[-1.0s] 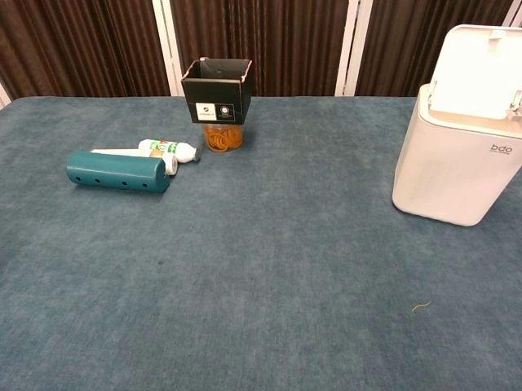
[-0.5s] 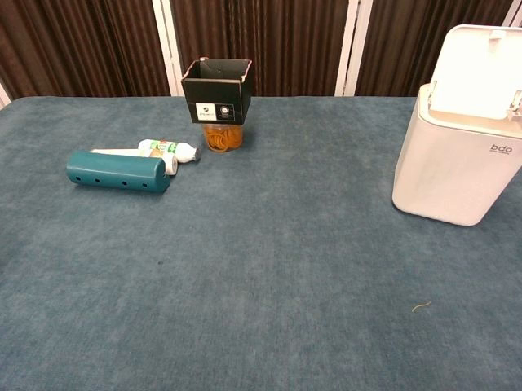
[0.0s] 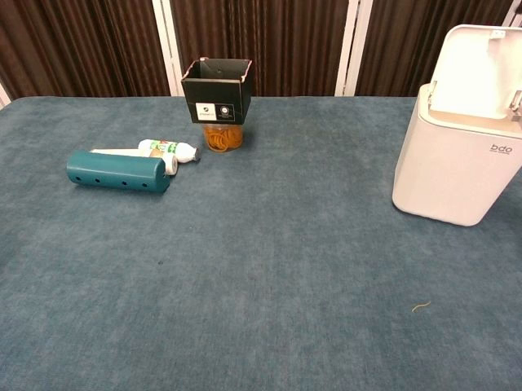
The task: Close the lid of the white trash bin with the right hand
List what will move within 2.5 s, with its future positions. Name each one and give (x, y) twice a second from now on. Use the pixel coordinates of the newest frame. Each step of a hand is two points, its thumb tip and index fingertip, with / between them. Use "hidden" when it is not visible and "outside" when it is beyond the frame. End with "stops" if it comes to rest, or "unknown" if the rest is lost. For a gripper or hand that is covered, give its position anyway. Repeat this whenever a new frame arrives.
white trash bin lid: (480, 71) (480, 71) (481, 72) (481, 83) (477, 108) (476, 108)
right hand: outside (501, 33)/(510, 7) (512, 52)/(489, 26) (520, 87)/(493, 59) (520, 130)/(486, 116) outside

